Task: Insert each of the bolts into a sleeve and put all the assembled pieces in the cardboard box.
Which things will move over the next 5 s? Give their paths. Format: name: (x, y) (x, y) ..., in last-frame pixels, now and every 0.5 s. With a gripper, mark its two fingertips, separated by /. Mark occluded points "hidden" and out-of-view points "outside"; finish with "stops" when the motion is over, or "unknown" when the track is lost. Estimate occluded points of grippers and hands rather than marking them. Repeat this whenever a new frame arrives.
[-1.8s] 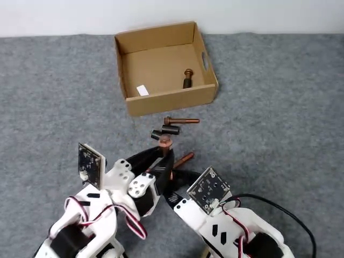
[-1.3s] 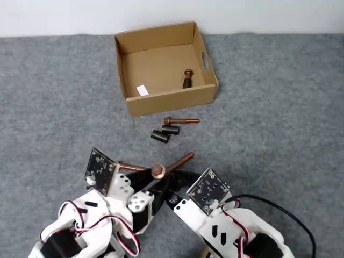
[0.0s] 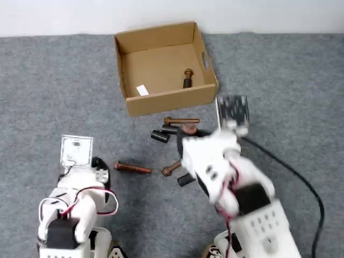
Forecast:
copper bolt: (190, 140) (181, 76) hidden hidden hidden hidden hidden (177, 84) hidden (177, 84) (177, 84)
black sleeve: (190, 136) hidden hidden hidden hidden hidden hidden hidden hidden (177, 89) (177, 89)
left gripper: (95, 159)/(99, 160) (98, 163)/(103, 164) (97, 165)/(103, 165) (96, 165)/(102, 165) (95, 165)/(100, 166) stops
right gripper: (180, 132)/(197, 132) (171, 73)/(186, 71) (169, 82)/(181, 80) (169, 86)/(183, 82) (167, 104)/(181, 98) (168, 126)/(176, 115) (168, 134)/(175, 123) (169, 131)/(175, 122) (171, 123)/(177, 115) (187, 129)/(196, 123) (224, 166)/(235, 166)

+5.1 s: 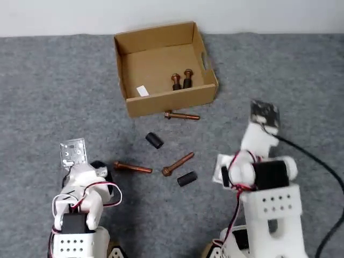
copper bolt: (133, 168) (133, 168) (133, 168) (133, 168) (133, 168) (136, 158) (138, 154) (138, 155) (139, 158) (138, 167) (145, 148)
black sleeve: hidden hidden (246, 175) (250, 170) (250, 170) (250, 170) (250, 170) (250, 170) (248, 170) (248, 170) (234, 171)
left gripper: (94, 162)/(99, 162) (99, 152)/(106, 151) (102, 156)/(116, 152) (109, 168)/(123, 162) (121, 173)/(135, 169) (120, 165)/(132, 161) (122, 153)/(135, 149) (124, 150)/(137, 146) (127, 155)/(137, 151) (130, 159)/(139, 155) (138, 135)/(147, 134)
right gripper: (232, 175)/(243, 176) (236, 180)/(249, 184) (235, 174)/(252, 177) (241, 169)/(256, 175) (241, 169)/(256, 175) (241, 169)/(256, 175) (241, 169)/(256, 175) (240, 169)/(256, 175) (238, 169)/(254, 175) (238, 169)/(254, 175) (225, 171)/(240, 174)

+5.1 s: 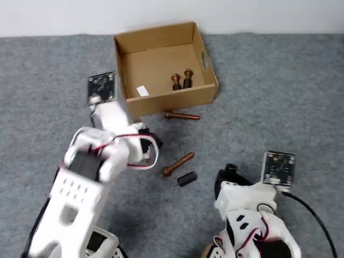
copper bolt: (145, 145) (150, 137) (156, 139) (162, 146) (168, 155) (175, 163) (182, 172) (187, 150) (192, 108) (196, 66) (188, 64)
black sleeve: (231, 171) (198, 171) (180, 172) (176, 172) (177, 172) (179, 172) (181, 172) (185, 148) (191, 106) (196, 64) hidden
left gripper: (139, 131)/(148, 130) (138, 127)/(150, 125) (141, 129)/(156, 128) (148, 135)/(162, 135) (152, 142)/(167, 146) (155, 151)/(171, 160) (158, 159)/(176, 173) (145, 160)/(160, 173) (123, 156)/(132, 162) (100, 152)/(104, 151) (100, 152)/(104, 151)
right gripper: (221, 171)/(237, 174) (191, 174)/(204, 170) (174, 177)/(186, 169) (171, 178)/(182, 167) (172, 177)/(183, 166) (174, 177)/(185, 166) (176, 177)/(187, 166) (179, 152)/(191, 142) (183, 109)/(197, 103) (188, 67)/(203, 63) (181, 68)/(195, 65)

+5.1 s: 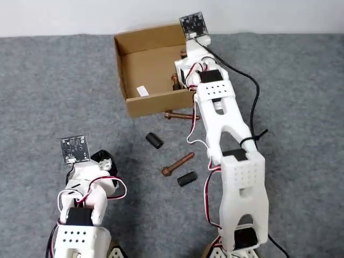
copper bolt: (186, 63) hidden hidden hidden hidden (197, 80) (197, 80) (197, 80) hidden (197, 80) (197, 80)
black sleeve: (154, 140) (154, 140) (154, 140) (154, 140) (154, 140) (154, 140) (153, 141) hidden hidden hidden (249, 170)
left gripper: (99, 152)/(104, 152) (99, 152)/(104, 152) (96, 152)/(101, 152) (93, 152)/(98, 152) (90, 152)/(94, 152) (87, 153)/(92, 152) (87, 153)/(92, 152) (87, 153)/(92, 152) (89, 152)/(94, 152) (94, 149)/(100, 148) (118, 149)/(124, 149)
right gripper: (180, 69)/(193, 65) (189, 80)/(203, 77) (184, 80)/(199, 77) (175, 85)/(190, 80) (160, 118)/(173, 109) (149, 145)/(160, 134) (150, 144)/(157, 135) (160, 135)/(168, 128) (202, 138)/(212, 135) (238, 157)/(251, 161) (238, 170)/(255, 175)

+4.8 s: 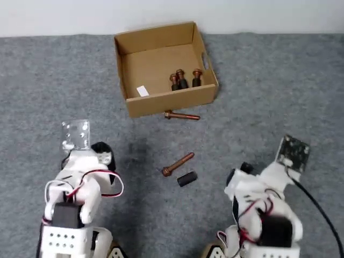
copper bolt: (178, 164) (178, 164) (178, 164) (178, 164) (178, 163) hidden (138, 144) (141, 155) stops
black sleeve: (245, 170) (255, 169) stops
left gripper: (97, 144)/(102, 144) (149, 156)/(157, 158) (168, 156)/(176, 162) (169, 161)/(177, 168) (172, 163)/(177, 169) (164, 140)/(173, 141) (135, 156)/(146, 149) (135, 167)/(170, 156) (139, 156)/(158, 162) (141, 143)/(136, 163) (141, 144)/(130, 162)
right gripper: (234, 170)/(251, 174) (245, 169)/(261, 176) stops

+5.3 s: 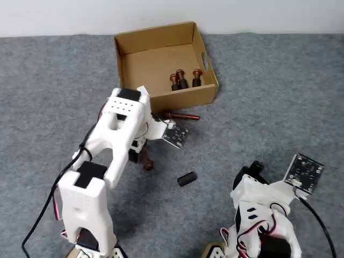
copper bolt: (141, 155) (145, 151) (149, 147) (141, 135) (150, 134) (144, 133) (161, 146) (165, 154) (169, 162) (173, 170) (182, 180)
black sleeve: (256, 168) (256, 168) (256, 168) (256, 168) (224, 169) (188, 177) (180, 175) (179, 174) (178, 174) (177, 174) (182, 179)
left gripper: (147, 149)/(135, 161) (149, 148)/(142, 158) (152, 146)/(149, 154) (143, 130)/(150, 134) (148, 127)/(159, 130) (137, 123)/(147, 123) (154, 136)/(166, 136) (157, 145)/(170, 146) (160, 154)/(174, 155) (163, 162)/(178, 165) (164, 171)/(184, 190)
right gripper: (245, 168)/(261, 175) (245, 168)/(261, 175) (245, 168)/(261, 175) (245, 168)/(261, 175) (214, 172)/(230, 174) (180, 180)/(195, 177) (175, 181)/(186, 172) (174, 181)/(185, 171) (173, 180)/(184, 171) (173, 180)/(183, 170) (175, 182)/(188, 170)

